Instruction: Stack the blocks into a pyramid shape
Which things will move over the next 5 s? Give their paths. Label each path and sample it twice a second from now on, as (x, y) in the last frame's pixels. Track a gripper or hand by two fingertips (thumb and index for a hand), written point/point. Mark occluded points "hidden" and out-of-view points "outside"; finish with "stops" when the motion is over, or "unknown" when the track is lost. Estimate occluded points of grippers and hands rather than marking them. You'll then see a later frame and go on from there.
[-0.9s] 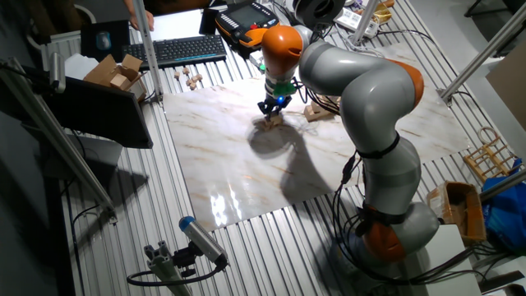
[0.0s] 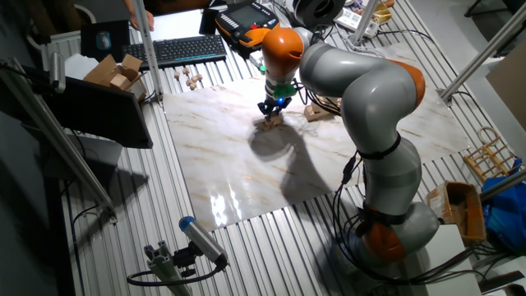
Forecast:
human hand: (152, 29)/(143, 31) (152, 29)/(143, 31) (152, 29)/(143, 31) (152, 29)/(143, 31) (152, 29)/(143, 31) (152, 29)/(143, 31) (152, 29)/(143, 31) (152, 29)/(143, 31) (152, 28)/(143, 31) (162, 27)/(155, 31) (188, 25)/(187, 34)
gripper: (269, 117)/(275, 115) (269, 117)/(275, 115) (266, 117)/(277, 114) (265, 113)/(276, 110) (265, 111)/(275, 108) (271, 109)/(274, 108) (275, 111)/(275, 111) (275, 110)/(275, 110) (280, 108)/(280, 108) (297, 104)/(297, 104) (299, 103)/(299, 103)

